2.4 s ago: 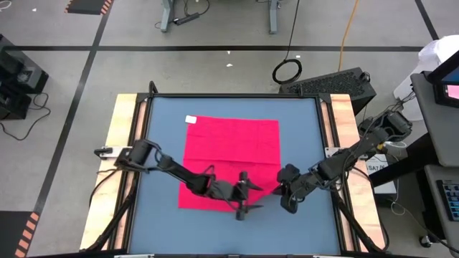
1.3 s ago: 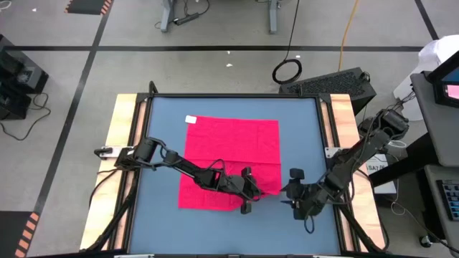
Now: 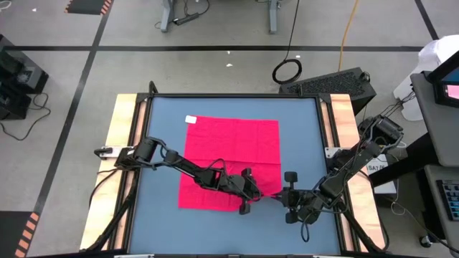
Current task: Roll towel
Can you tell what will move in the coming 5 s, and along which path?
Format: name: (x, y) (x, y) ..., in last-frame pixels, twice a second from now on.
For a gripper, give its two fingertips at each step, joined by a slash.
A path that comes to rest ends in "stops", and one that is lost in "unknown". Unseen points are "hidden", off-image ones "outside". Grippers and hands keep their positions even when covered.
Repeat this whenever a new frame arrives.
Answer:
pink towel: (230, 162) (230, 162) (230, 159) (230, 156) (230, 156) (230, 156) (230, 156) (231, 156) (231, 166) (230, 177) (230, 178)
robot's left gripper: (263, 195)/(263, 195) (249, 199)/(249, 206) (200, 195)/(201, 203) (185, 206)/(186, 213) (187, 206)/(188, 213) (187, 202)/(188, 209) (186, 198)/(188, 202) (189, 200)/(189, 201) (188, 216)/(188, 217) (190, 221)/(190, 221) (191, 222)/(191, 223)
robot's right gripper: (271, 196)/(271, 196) (273, 193)/(273, 193) (274, 175)/(274, 175) (276, 168)/(276, 168) (276, 166)/(276, 166) (276, 167)/(276, 167) (277, 167)/(277, 167) (277, 172)/(277, 172) (279, 196)/(279, 196) (279, 212)/(279, 212) (278, 210)/(278, 210)

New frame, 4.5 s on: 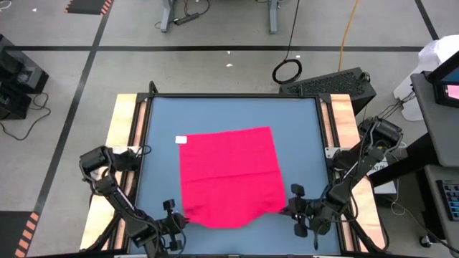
pink towel: (230, 177) (230, 178) (230, 178) (228, 179) (227, 179) (227, 171) (227, 162) (227, 161) stops
robot's left gripper: (190, 221)/(190, 221) (191, 222)/(191, 223) (193, 220)/(194, 225) (193, 224)/(193, 224) (187, 222)/(187, 222) (182, 191)/(182, 191) (186, 158)/(186, 159) (186, 154)/(186, 154) (186, 159)/(186, 159) (186, 150)/(186, 150) (185, 149)/(185, 149)
robot's right gripper: (279, 212)/(279, 212) (278, 210)/(278, 210) (278, 208)/(278, 208) (278, 208)/(278, 208) (279, 210)/(279, 210) (273, 187)/(273, 187) (270, 153)/(270, 153) (267, 153)/(267, 153) (272, 154)/(272, 154) (272, 142)/(272, 142) (272, 138)/(272, 138)

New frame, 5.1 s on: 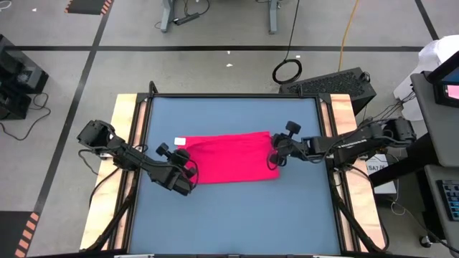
robot's left gripper: (185, 150)/(185, 150) (183, 150)/(183, 150) (182, 150)/(182, 150) (183, 150)/(184, 150) (184, 149)/(184, 150) (181, 145)/(185, 148) (181, 144)/(185, 148) (189, 132)/(192, 137) (184, 132)/(188, 135) (180, 135)/(184, 138) (183, 143)/(186, 146)

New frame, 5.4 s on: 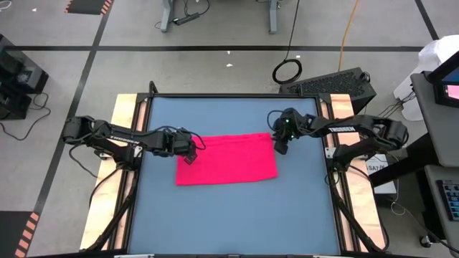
robot's left gripper: (185, 142)/(188, 145) (184, 141)/(188, 144) (184, 141)/(188, 144) (179, 145)/(183, 148) (181, 141)/(184, 144) (181, 144)/(184, 146) (179, 142)/(182, 145) (208, 129)/(210, 133) (215, 133)/(218, 141) (216, 137)/(217, 145) (218, 143)/(218, 144)
robot's right gripper: (271, 139)/(272, 136) (270, 139)/(271, 135) (269, 139)/(270, 138) (270, 138)/(270, 138) (268, 137)/(268, 137) (266, 142)/(266, 142) (267, 139)/(267, 139) (264, 139)/(264, 139) (261, 142)/(261, 142) stops

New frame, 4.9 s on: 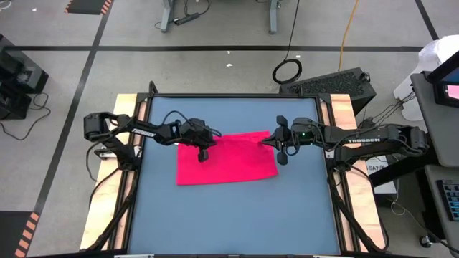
robot's left gripper: (217, 143)/(217, 144) (220, 138)/(221, 141) (218, 138)/(220, 148) (206, 150)/(207, 158) (200, 147)/(201, 155) (196, 142)/(197, 150) (190, 140)/(191, 148) (193, 139)/(195, 147) (192, 142)/(193, 147) stops
robot's right gripper: (261, 142)/(261, 142) (258, 139)/(258, 139) (257, 140)/(257, 140) (260, 143)/(260, 143) (266, 140)/(266, 140) (270, 138)/(270, 138) (271, 139)/(271, 139) (272, 140)/(272, 140) (272, 141)/(272, 141) (272, 142)/(272, 142) (269, 145)/(269, 145)

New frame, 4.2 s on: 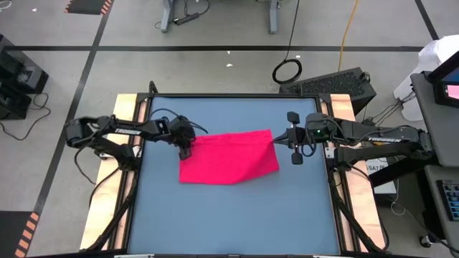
robot's left gripper: (192, 142)/(193, 145) (195, 145)/(195, 146) (196, 144)/(197, 146) (197, 144)/(198, 146) (198, 141)/(198, 142) (201, 147)/(202, 150) (201, 144)/(202, 146) (195, 137)/(197, 143) (192, 136)/(194, 142) (191, 140)/(194, 145) (196, 141)/(198, 146)
robot's right gripper: (272, 141)/(272, 141) (271, 143)/(271, 143) (269, 145)/(269, 145) (268, 145)/(268, 145) (268, 145)/(268, 145) (268, 147)/(268, 147) stops

